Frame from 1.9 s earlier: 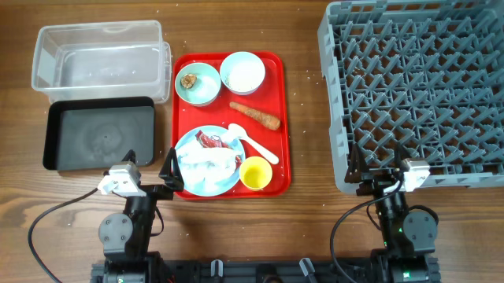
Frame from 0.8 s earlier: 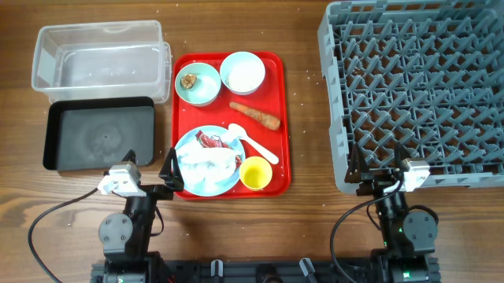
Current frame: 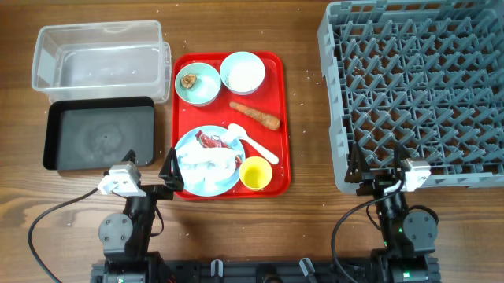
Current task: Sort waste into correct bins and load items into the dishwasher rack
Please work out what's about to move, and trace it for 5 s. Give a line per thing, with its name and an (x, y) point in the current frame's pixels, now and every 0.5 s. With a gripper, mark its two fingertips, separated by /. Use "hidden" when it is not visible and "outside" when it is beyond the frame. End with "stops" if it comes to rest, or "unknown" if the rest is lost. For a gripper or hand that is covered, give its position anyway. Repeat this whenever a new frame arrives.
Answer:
green bowl: (198, 84) (198, 84) (198, 84) (198, 84) (198, 84) (198, 84) (197, 87) (180, 104) (140, 118) (98, 116) (131, 101)
brown food scrap: (188, 80) (188, 80) (188, 80) (188, 80) hidden hidden hidden hidden (134, 124) hidden (94, 156)
robot's left gripper: (134, 151)/(171, 149) (133, 146)/(172, 147) (124, 120)/(166, 120) (192, 79)/(231, 87) (207, 95)/(239, 104) (205, 96)/(223, 102) (214, 99)/(214, 99) (204, 97)/(204, 97) (163, 106)/(163, 106) (92, 108)/(92, 108) (96, 110)/(96, 110)
robot's right gripper: (356, 145)/(394, 144) (343, 151)/(382, 139) (332, 117)/(371, 95) (317, 105)/(349, 93) (313, 110)/(343, 102) (314, 109)/(342, 103) (314, 109)/(342, 103) (315, 109)/(341, 103) (317, 113)/(345, 109) (320, 119)/(349, 116) (321, 119)/(350, 116)

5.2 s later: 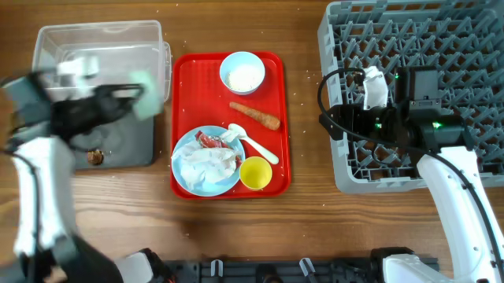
green bowl: (145, 94) (163, 94) (181, 94) (191, 94) stops
robot's left gripper: (145, 88)/(145, 88) (218, 94)/(218, 94) (194, 94)/(229, 103) (194, 94)/(229, 103) (194, 94)/(229, 103) (194, 94)/(229, 103) (194, 95)/(229, 103) (197, 95)/(231, 104) (217, 104)/(251, 118) (235, 99)/(270, 112) (233, 50)/(266, 56)
robot's right gripper: (321, 119)/(350, 116) (321, 119)/(351, 116) (321, 119)/(351, 116) (321, 119)/(351, 116) (321, 118)/(351, 115) (319, 117)/(352, 113) (319, 114)/(352, 110) (319, 111)/(352, 106) (319, 105)/(353, 100) (319, 103)/(353, 98) (341, 88)/(382, 83)

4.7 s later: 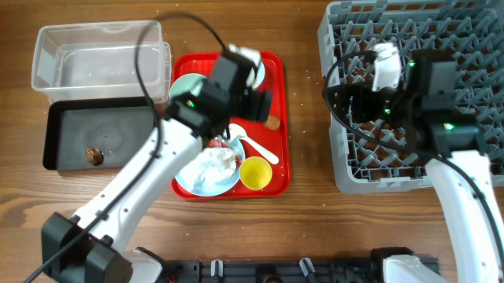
light blue bowl: (243, 73) (243, 73) (243, 73) (240, 77) (238, 82) (223, 89) (204, 96) (147, 114) (107, 126) (94, 126) (90, 125)
white rice: hidden hidden hidden hidden hidden hidden (197, 105) (143, 120) (106, 145) stops
robot's left gripper: (230, 88)/(268, 99) (241, 73)/(264, 78) (259, 79)/(271, 82) (263, 84)/(263, 84) (256, 88)/(264, 89) (257, 88)/(257, 88) (254, 71)/(254, 71) (151, 98)/(151, 98) (112, 118)/(112, 118) (92, 107)/(92, 107) (77, 111)/(77, 111)
robot's right gripper: (325, 91)/(361, 85) (339, 92)/(379, 89) (335, 93)/(371, 93) (337, 93)/(373, 93) (337, 93)/(374, 93) (337, 93)/(374, 93) (337, 92)/(374, 92) (337, 92)/(375, 92) (337, 93)/(375, 93) (337, 98)/(374, 98) (337, 98)/(374, 98)

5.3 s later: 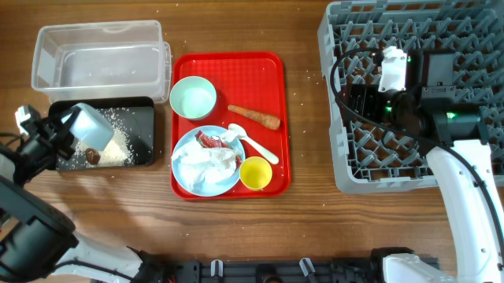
light blue bowl: (90, 126) (181, 60) (211, 65) (242, 69) (262, 72) (257, 74) (250, 78) hidden (95, 109) (106, 119) (184, 85)
robot's left gripper: (80, 108)/(80, 108) (215, 59)/(216, 59) (263, 67)/(265, 68) (255, 77)/(267, 82) (258, 63)/(282, 75) (265, 82)/(278, 94) (266, 85)/(266, 85) (153, 76)/(153, 76) (88, 96)/(88, 95) (93, 105)/(93, 105) (184, 62)/(184, 62)

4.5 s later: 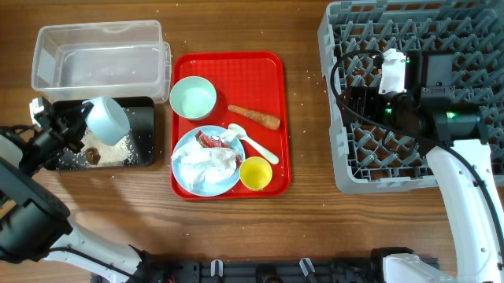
light blue bowl: (106, 119) (189, 82) (239, 64) (237, 72) stops
crumpled white napkin: (207, 164) (207, 164) (207, 164) (207, 164) (207, 164) (214, 163) (182, 104) (122, 51) (123, 63) stops
red wrapper: (216, 145) (216, 145) (216, 145) (216, 145) (216, 145) hidden hidden hidden (138, 40) (145, 42) (145, 42)
robot's left gripper: (92, 105)/(92, 105) (201, 61)/(201, 61) (257, 71)/(259, 72) (214, 95)/(244, 96) (195, 145)/(232, 137) (219, 148)/(220, 148) (193, 93)/(193, 93) (107, 20)/(107, 20) (86, 32)/(122, 15) (128, 101)/(170, 91) (205, 154)/(239, 157)

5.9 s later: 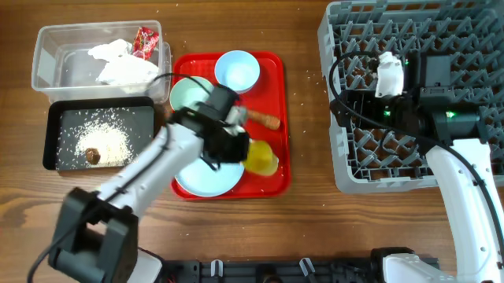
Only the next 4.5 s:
yellow cup: (260, 158) (243, 101) (251, 108) (264, 108) (336, 119) (375, 155) (362, 161) stops
robot's left gripper: (246, 159)/(246, 159) (227, 104)/(227, 104) (239, 110)/(239, 110) (239, 109)/(238, 107) (223, 112)/(236, 107) (204, 120)/(229, 121) (174, 110)/(212, 113) (196, 129)/(234, 129) (191, 110)/(228, 103) (245, 115)/(276, 100)
robot's right gripper: (331, 106)/(368, 107) (287, 98)/(302, 79) (247, 116)/(253, 96) (248, 114)/(254, 100) (347, 127)/(373, 132) (365, 143)/(394, 151) (357, 139)/(397, 148) (297, 97)/(334, 95) (286, 84)/(321, 84) (371, 82)/(414, 92)

